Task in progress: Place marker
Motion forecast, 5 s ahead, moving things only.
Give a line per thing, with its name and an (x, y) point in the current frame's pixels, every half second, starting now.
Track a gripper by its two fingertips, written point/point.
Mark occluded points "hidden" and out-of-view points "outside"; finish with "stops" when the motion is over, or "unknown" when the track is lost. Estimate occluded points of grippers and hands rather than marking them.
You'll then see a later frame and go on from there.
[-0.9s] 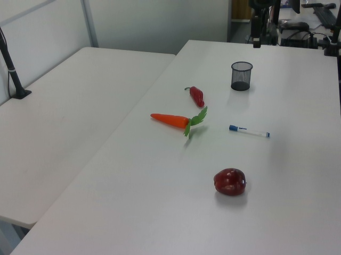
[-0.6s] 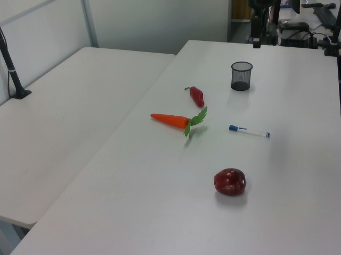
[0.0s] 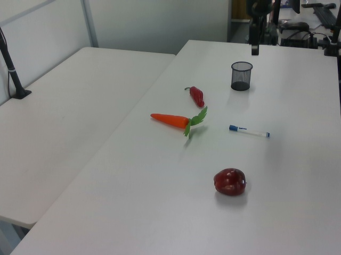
blue and white marker: (249, 131) (249, 131) (249, 131) (249, 131) (249, 132) (249, 133) (250, 130) (252, 104) (251, 66) (243, 42) (234, 47)
gripper: (260, 43)/(255, 54) (256, 77)/(252, 90) (245, 107)/(240, 121) (240, 123)/(235, 132) (239, 128)/(235, 133) (238, 129)/(236, 132) (238, 129)/(237, 131) (240, 103)/(238, 105) (240, 62)/(238, 63) (235, 35)/(233, 37) (227, 39)/(225, 40)

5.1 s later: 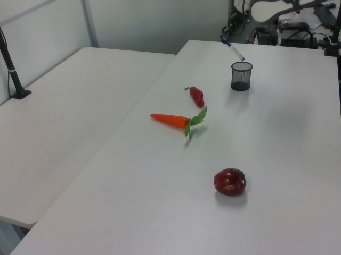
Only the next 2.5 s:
blue and white marker: (232, 48) (235, 61) (238, 69) (238, 72) stops
gripper: (226, 41)/(224, 42) (229, 53)/(227, 55) (233, 51)/(226, 56) (231, 46)/(219, 55) (225, 52)/(215, 63) (248, 46)/(242, 59)

